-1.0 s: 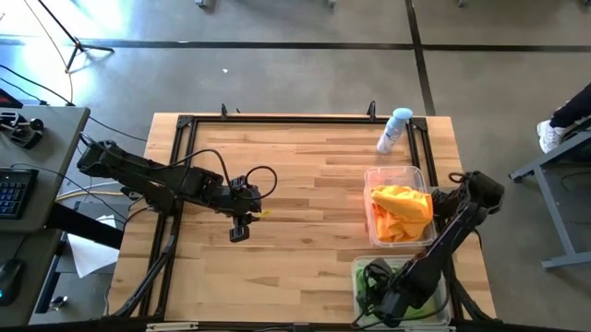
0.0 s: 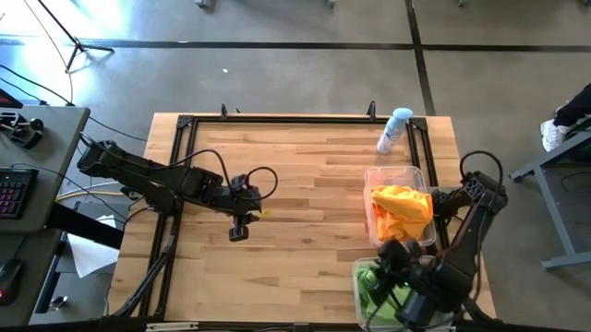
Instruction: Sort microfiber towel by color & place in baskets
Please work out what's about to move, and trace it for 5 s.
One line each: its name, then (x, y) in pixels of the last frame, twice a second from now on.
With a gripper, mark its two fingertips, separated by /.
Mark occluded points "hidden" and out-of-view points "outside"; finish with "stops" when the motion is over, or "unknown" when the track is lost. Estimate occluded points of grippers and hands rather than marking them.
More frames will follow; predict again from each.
robot's left gripper: (258, 212)/(259, 219) (265, 208)/(265, 209) (244, 183)/(244, 183) (228, 179)/(228, 179) (232, 184)/(232, 184) stops
robot's right gripper: (372, 268)/(377, 263) (336, 225)/(336, 225) (328, 197)/(328, 197) (331, 179)/(331, 179) (343, 179)/(343, 179) (372, 176)/(372, 176) (377, 185)/(377, 185) (372, 193)/(372, 193) stops

